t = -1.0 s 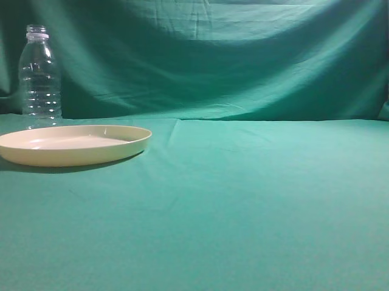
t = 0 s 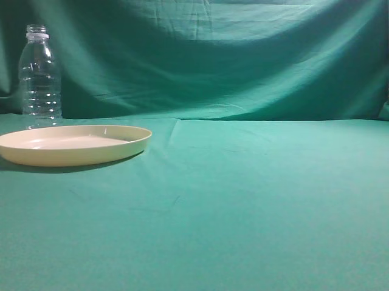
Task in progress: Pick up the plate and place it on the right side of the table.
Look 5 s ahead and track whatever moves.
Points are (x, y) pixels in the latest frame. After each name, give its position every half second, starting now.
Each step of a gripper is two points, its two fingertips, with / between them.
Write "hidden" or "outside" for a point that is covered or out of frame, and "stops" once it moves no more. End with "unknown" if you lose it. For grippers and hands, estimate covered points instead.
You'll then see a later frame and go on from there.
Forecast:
cream round plate: (74, 145) (74, 145) (74, 145) (74, 145) (74, 145) (74, 145) (74, 145) (74, 145) (80, 140) (151, 72) (328, 22)
black robot gripper: outside outside outside outside (160, 46)/(167, 48) (150, 110)/(157, 111) (123, 118)/(165, 119) (121, 141)/(163, 143) (139, 129)/(152, 128) (168, 62)/(173, 61) outside

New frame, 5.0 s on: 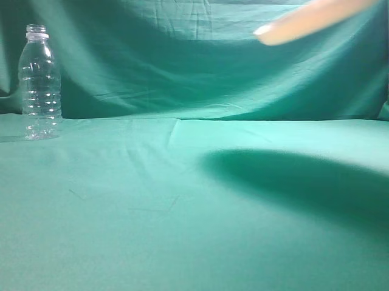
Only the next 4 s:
cream round plate: (322, 14) (384, 101) (383, 120) (382, 139) (382, 148) stops

